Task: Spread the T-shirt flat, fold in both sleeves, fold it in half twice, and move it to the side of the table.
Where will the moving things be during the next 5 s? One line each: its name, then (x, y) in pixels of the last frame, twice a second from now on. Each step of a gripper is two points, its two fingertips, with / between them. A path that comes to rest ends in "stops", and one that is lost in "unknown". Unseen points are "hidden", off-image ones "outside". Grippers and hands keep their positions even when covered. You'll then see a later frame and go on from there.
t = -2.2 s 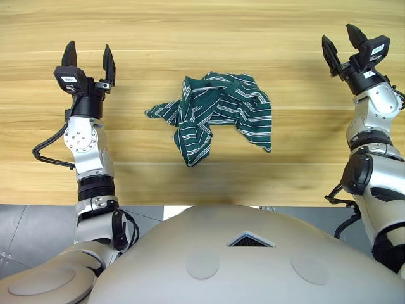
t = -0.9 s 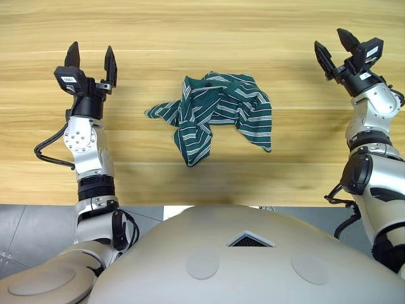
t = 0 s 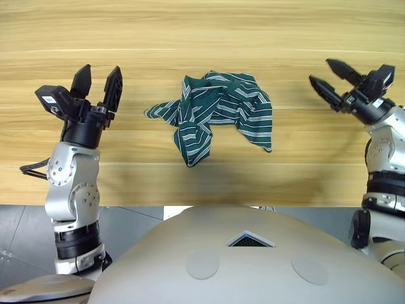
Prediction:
green striped T-shirt: (218, 109) (218, 109) (218, 109) (218, 109) (218, 109) (218, 107) (216, 95) (217, 75) (218, 41) (195, 6) (202, 8)
left gripper: (89, 64)/(118, 66) (116, 79)/(142, 84) (144, 94)/(167, 101) (166, 107)/(187, 115) (170, 108)/(189, 116) (169, 104)/(180, 110) (132, 81)/(142, 86) (110, 68)/(119, 71) outside outside outside
right gripper: (309, 76)/(326, 60) (291, 88)/(305, 74) (272, 99)/(284, 88) (257, 108)/(268, 100) (257, 105)/(267, 99) (265, 99)/(271, 95) (296, 77)/(300, 70) (314, 65)/(317, 56) outside outside outside

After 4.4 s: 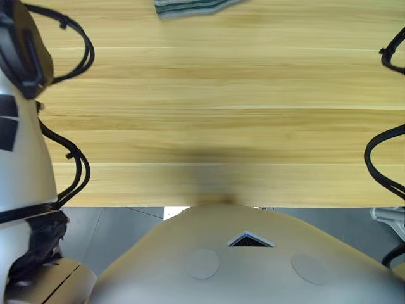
green striped T-shirt: (193, 5) (201, 8) (209, 10) (211, 26) (217, 60) (222, 13) (256, 3) (207, 17) (214, 22) (221, 27) (221, 19)
right gripper: outside outside outside (326, 14)/(326, 3) (308, 61)/(308, 51) outside outside outside outside outside outside

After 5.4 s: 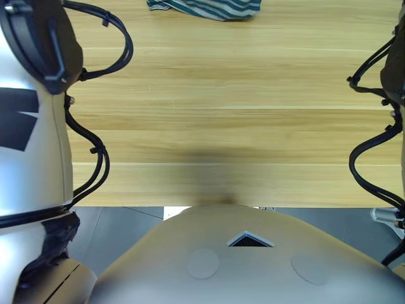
green striped T-shirt: (209, 7) (210, 15) (227, 68) (226, 82) (221, 95) (220, 96) (221, 96) (222, 95) stops
left gripper: outside outside (159, 110)/(162, 114) (167, 125)/(169, 130) (164, 157)/(165, 162) (143, 148)/(149, 154) (127, 121)/(136, 125) (141, 114)/(146, 116) (165, 114)/(170, 116) (180, 117)/(186, 123) (189, 124)/(198, 133)
right gripper: outside outside (289, 110)/(289, 104) (285, 135)/(286, 126) (287, 159)/(291, 138) (271, 146)/(273, 117) (236, 113)/(237, 88) (234, 113)/(236, 89) (235, 115)/(236, 89) (253, 118)/(259, 96) (281, 122)/(296, 108)

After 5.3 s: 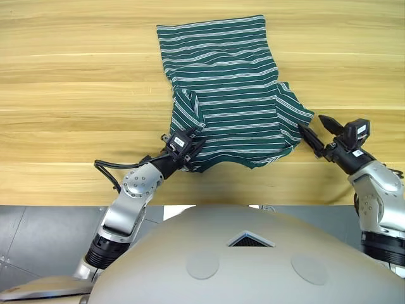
green striped T-shirt: (225, 96) (225, 96) (225, 96) (223, 95) (221, 95) (220, 98) (219, 101) (219, 102) (219, 102) (219, 101) (223, 105)
left gripper: (195, 128)/(206, 139) (195, 129)/(205, 140) (194, 129)/(205, 140) (196, 133)/(208, 144) (198, 137)/(211, 148) (179, 121)/(195, 137) (145, 114)/(159, 135) (140, 132)/(145, 152) (171, 133)/(170, 153) (182, 136)/(180, 148) (172, 143)/(171, 149)
right gripper: (298, 124)/(318, 115) (299, 120)/(313, 115) (296, 115)/(304, 113) (288, 112)/(296, 104) (280, 109)/(288, 95) (286, 126)/(291, 104) (288, 145)/(288, 118) (274, 151)/(269, 127) (268, 152)/(263, 137) (263, 145)/(261, 138) (287, 145)/(284, 136)

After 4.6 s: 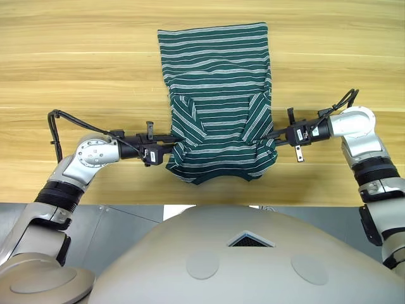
green striped T-shirt: (219, 101) (223, 106) (230, 93) (226, 82) (222, 78) (220, 76) (220, 76) (222, 76) stops
left gripper: (184, 139)/(181, 146) (170, 144)/(169, 150) (166, 99)/(166, 106) (172, 69)/(173, 75) (172, 55)/(175, 60) (173, 51)/(176, 57) (175, 50)/(179, 56) (177, 50)/(181, 56) (180, 51)/(183, 57) (180, 54)/(184, 61) (171, 62)/(182, 72)
right gripper: (262, 145)/(260, 138) (293, 145)/(290, 136) (300, 94)/(299, 84) (281, 67)/(282, 58) (278, 65)/(290, 49) (270, 76)/(277, 50) (253, 88)/(253, 62) (252, 84)/(253, 65) (252, 70)/(255, 64) (253, 53)/(257, 47) (259, 40)/(268, 30)

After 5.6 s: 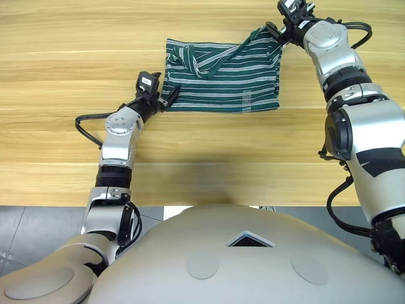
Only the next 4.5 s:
green striped T-shirt: (225, 73) (228, 75) (231, 76) (241, 87) (259, 112) (270, 127) stops
left gripper: (161, 72)/(180, 86) (136, 53)/(164, 66) (112, 35)/(149, 46) (91, 19)/(134, 28) (75, 7)/(121, 14) (68, 1)/(114, 7) (73, 4)/(119, 10) (78, 6)/(123, 12) (81, 6)/(125, 12) (84, 6)/(128, 12)
right gripper: (266, 23)/(282, 11) (246, 51)/(261, 36) (225, 78)/(240, 62) (223, 102)/(235, 84) (250, 122)/(253, 101) (271, 138)/(268, 114) (283, 146)/(277, 122) (282, 150)/(275, 126) (268, 158)/(260, 134) (249, 168)/(240, 143)

